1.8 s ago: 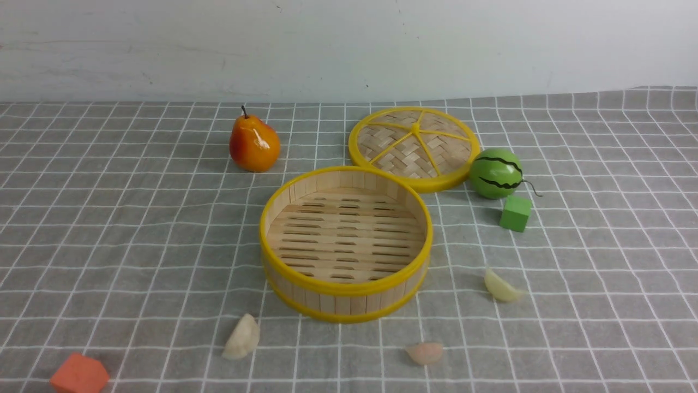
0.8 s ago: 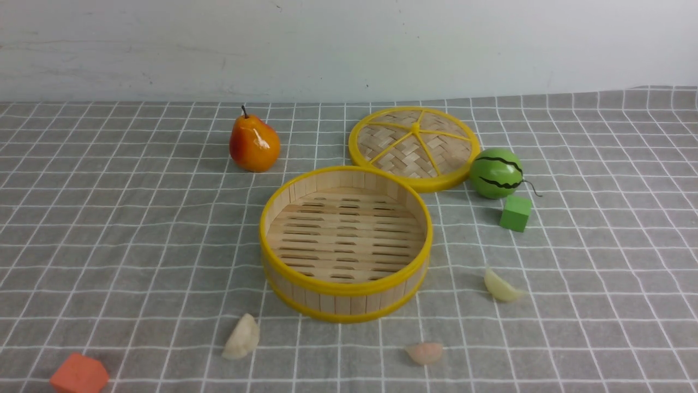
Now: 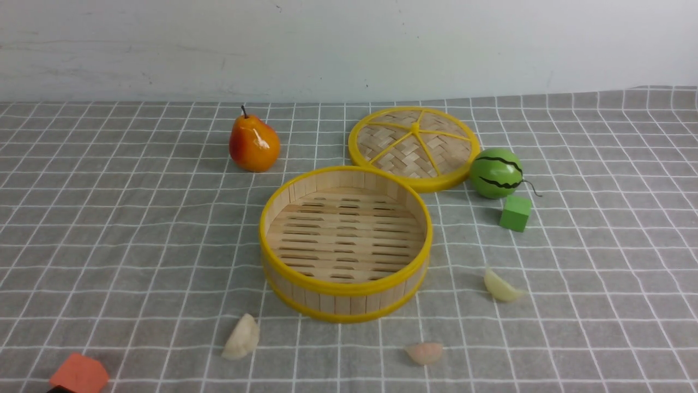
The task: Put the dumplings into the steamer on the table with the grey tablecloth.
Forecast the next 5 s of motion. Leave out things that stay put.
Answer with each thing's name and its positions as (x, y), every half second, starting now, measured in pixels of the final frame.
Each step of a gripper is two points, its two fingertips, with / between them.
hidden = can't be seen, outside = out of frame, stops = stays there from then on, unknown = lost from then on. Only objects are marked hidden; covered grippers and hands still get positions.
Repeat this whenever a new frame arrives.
white dumpling: (242, 337) (242, 337) (242, 337) (242, 337) (240, 339) (240, 335) (276, 287) (313, 238) (321, 228) stops
robot's left gripper: outside outside/(74, 384) (53, 353)/(53, 353) (187, 319)/(213, 328) (235, 320)/(272, 335) (238, 319)/(259, 326) (314, 208)/(334, 211) (301, 210)/(337, 215) (268, 65)/(301, 66) (161, 244)/(161, 244) (103, 295)/(103, 295)
robot's right gripper: outside outside (655, 384)/(655, 384) outside outside outside outside (551, 355)/(556, 351) (434, 349)/(451, 313) (414, 366)/(429, 333) (397, 284)/(406, 272)

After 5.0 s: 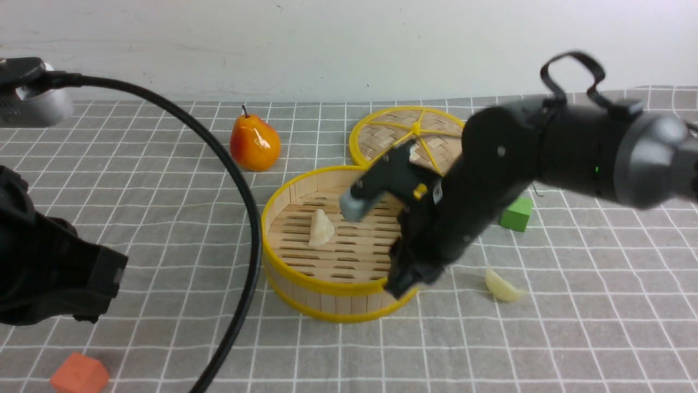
pale green dumpling: (502, 287) (502, 287) (502, 287) (502, 287) (503, 289) (460, 268) (416, 246) (389, 231) (386, 228) stops
robot's left gripper: (103, 295)/(103, 295) (105, 299)/(105, 299) (105, 299)/(105, 299) (106, 300)/(107, 300) (108, 301)/(110, 302) (108, 300)/(111, 301) (113, 304)/(117, 305) (91, 316)/(97, 317) outside outside outside
robot's right gripper: (397, 284)/(406, 272) (338, 217)/(351, 212) (354, 210)/(393, 191) (491, 243)/(529, 222) (478, 299)/(506, 281) (460, 240)/(476, 231) (380, 223)/(397, 216) (382, 228)/(410, 216) (424, 148)/(438, 142) (571, 181)/(578, 175) (602, 224)/(608, 217)

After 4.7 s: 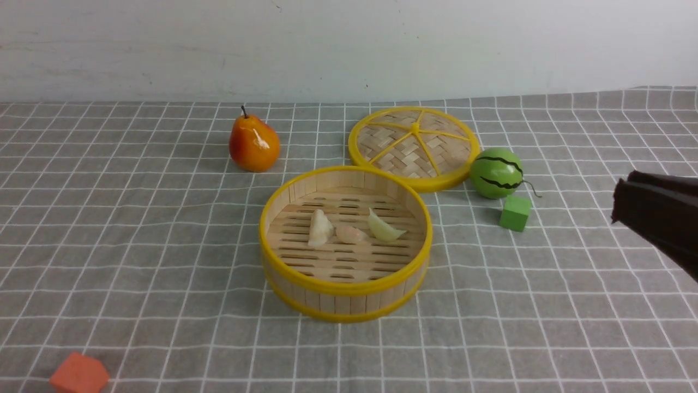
robot's right gripper: (611, 200)/(618, 193) (601, 225)/(608, 217) (697, 310)/(697, 310) outside outside outside stops

